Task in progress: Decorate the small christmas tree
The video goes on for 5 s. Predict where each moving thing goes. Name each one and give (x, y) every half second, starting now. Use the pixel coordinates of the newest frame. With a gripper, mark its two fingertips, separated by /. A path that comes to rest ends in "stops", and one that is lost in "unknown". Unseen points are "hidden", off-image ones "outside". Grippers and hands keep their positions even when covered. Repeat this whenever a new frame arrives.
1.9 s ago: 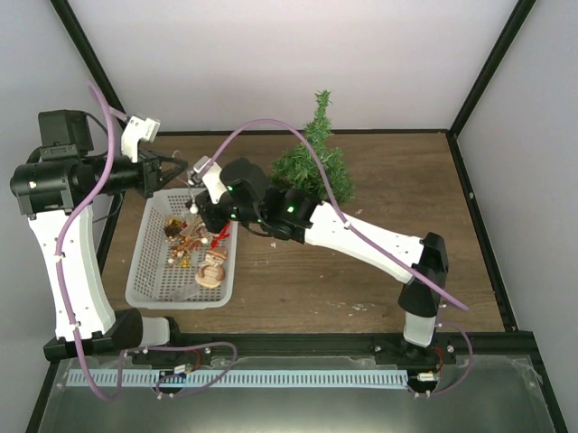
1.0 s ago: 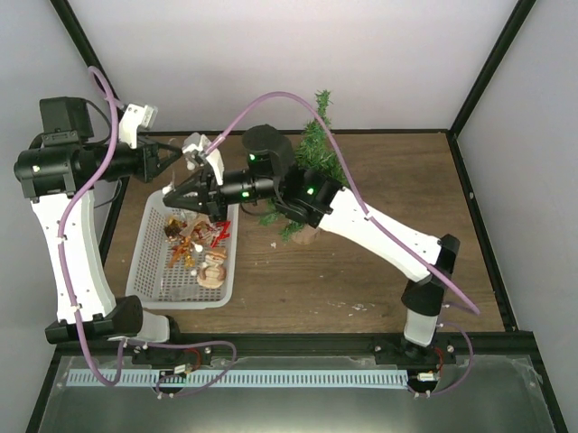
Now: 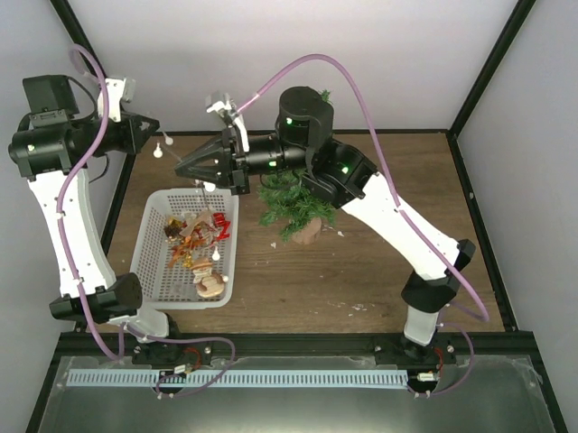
string of white bulb lights: (194, 197) (198, 171) (184, 171) (175, 170) (163, 178) (159, 186) (166, 188) (164, 189) (165, 196) (169, 194) (170, 199)
robot's left gripper: (155, 124)/(155, 124) (137, 93)/(137, 93) (107, 61)/(107, 61) (107, 66)/(107, 66) (109, 76)/(109, 76) (112, 85)/(112, 85) (115, 83)/(115, 83) (120, 81)/(120, 81) (120, 88)/(120, 88) (118, 88)/(118, 88) (119, 97)/(119, 97)
robot's right gripper: (178, 169)/(178, 168) (219, 138)/(219, 137) (254, 122)/(254, 120) (221, 176)/(228, 157) (212, 212)/(223, 193) (193, 219)/(204, 201) (177, 230)/(181, 212) (173, 238)/(174, 223) (164, 236)/(162, 223) (165, 235)/(166, 221) (177, 225)/(188, 206)

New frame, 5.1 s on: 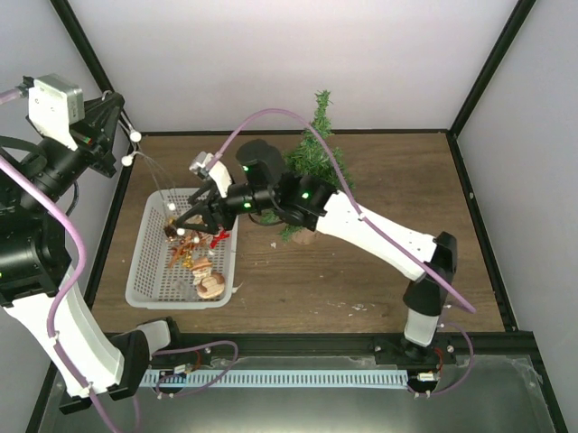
robot's left gripper: (120, 97)/(120, 97) (122, 99)/(122, 99) (124, 100)/(124, 100) (126, 101)/(126, 101) (128, 105)/(128, 105) (127, 106)/(127, 106) (124, 109)/(124, 109) (127, 114)/(127, 114) stops
robot's right gripper: (179, 222)/(189, 203) (174, 233)/(181, 214) (167, 234)/(171, 217) (167, 241)/(164, 228) (172, 241)/(163, 231) (189, 228)/(176, 221) (174, 188)/(177, 172) (188, 214)/(199, 200) (188, 225)/(192, 212) (182, 225)/(183, 213) (180, 236)/(176, 225)

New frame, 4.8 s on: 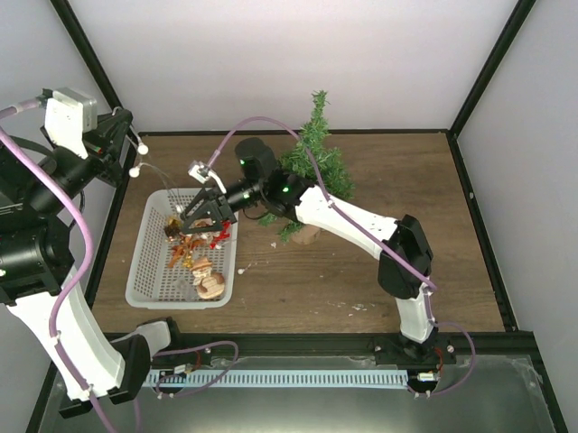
string of white bulb lights: (178, 205) (177, 207) (183, 206) (190, 213) (194, 207) (220, 218) (234, 212) (243, 204) (250, 207) stops
robot's left gripper: (129, 114)/(129, 114) (131, 115)/(131, 115) (129, 113)/(129, 113) (135, 110)/(135, 110) (157, 125)/(160, 127) (193, 157)/(194, 159) (225, 193)/(226, 198) (238, 223)/(238, 232) (246, 255)/(246, 274) (251, 249)/(256, 270) (265, 246)/(268, 258)
robot's right gripper: (184, 231)/(182, 220) (175, 237)/(170, 226) (180, 235)/(175, 228) (182, 217)/(179, 213) (172, 171)/(171, 170) (197, 153)/(196, 152) (211, 131)/(211, 130) (223, 117)/(223, 116) (225, 114)/(224, 113) stops

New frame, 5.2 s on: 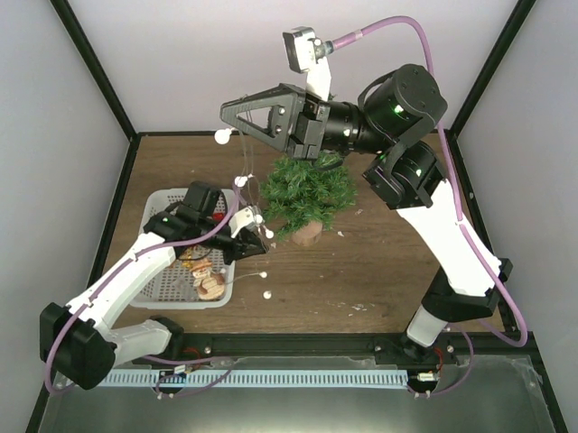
string of white bulb lights: (248, 205) (262, 210) (260, 200) (251, 182) (257, 152) (282, 141) (318, 146) (353, 137) (371, 132) (380, 133) (389, 136)
robot's left gripper: (268, 250)/(268, 250) (248, 224)/(248, 224) (195, 159)/(195, 159) (147, 81)/(147, 81) (103, 2)/(103, 2) outside outside (220, 5)/(220, 5) (241, 12)/(241, 12) (250, 17)/(250, 17) (270, 23)/(270, 23)
robot's right gripper: (226, 111)/(225, 110) (259, 127)/(259, 126) (277, 139)/(276, 138) (305, 141)/(305, 140) (338, 125)/(337, 124) (393, 108)/(393, 107) (455, 112)/(455, 111) (494, 106)/(494, 105) (498, 97)/(498, 96) (509, 108)/(509, 107) (522, 120)/(522, 120)

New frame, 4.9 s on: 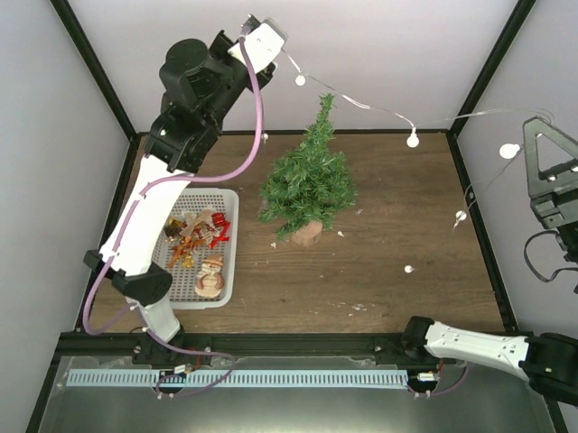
string of white bulb lights: (387, 135) (399, 143) (410, 150) (419, 159) (409, 183) (398, 208) (402, 222) (406, 236) (395, 239) (383, 241) (372, 227)
robot's left gripper: (267, 25)/(267, 25) (297, 40)/(297, 40) (323, 54)/(323, 54) (334, 62)/(334, 62) (341, 74)/(341, 74) (360, 101)/(360, 101) (376, 151)/(376, 151) (385, 193)/(385, 193) (376, 218)/(376, 218) (336, 229)/(336, 229) (306, 237)/(306, 237)
robot's right gripper: (529, 120)/(529, 119) (522, 124)/(522, 124) (550, 138)/(550, 138) (527, 148)/(528, 148) (494, 165)/(494, 165) (456, 179)/(456, 179) (463, 184)/(464, 184) (476, 187)/(476, 187) (485, 189)/(485, 189) (478, 179)/(478, 179) (455, 160)/(455, 160)

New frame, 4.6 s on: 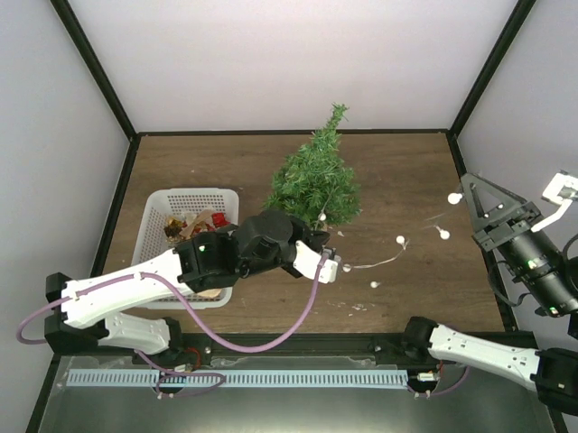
string of white bulb lights: (380, 242) (369, 221) (357, 201) (347, 182) (337, 166) (327, 149) (324, 144) (324, 142) (331, 149) (344, 157) (357, 165)
small green christmas tree: (315, 183) (316, 188) (316, 194) (314, 196) (311, 197) (308, 198) (307, 200) (305, 202) stops
robot's left gripper: (329, 236)/(329, 236) (296, 232)/(296, 232) (280, 226)/(280, 226) (260, 200)/(260, 200) (265, 179)/(265, 179) (255, 155)/(255, 155) (261, 151)/(261, 151) (265, 148)/(266, 148) (274, 156)/(275, 156) (279, 166)/(282, 167) (271, 162)/(285, 168)
robot's right gripper: (466, 175)/(467, 175) (456, 150)/(457, 150) (446, 115)/(447, 115) (455, 74)/(456, 74) (408, 54)/(409, 54) (404, 42)/(405, 42) (378, 32)/(380, 32) (380, 38)/(381, 38) (374, 63)/(375, 63) (412, 75)/(413, 75) (420, 86)/(421, 86)

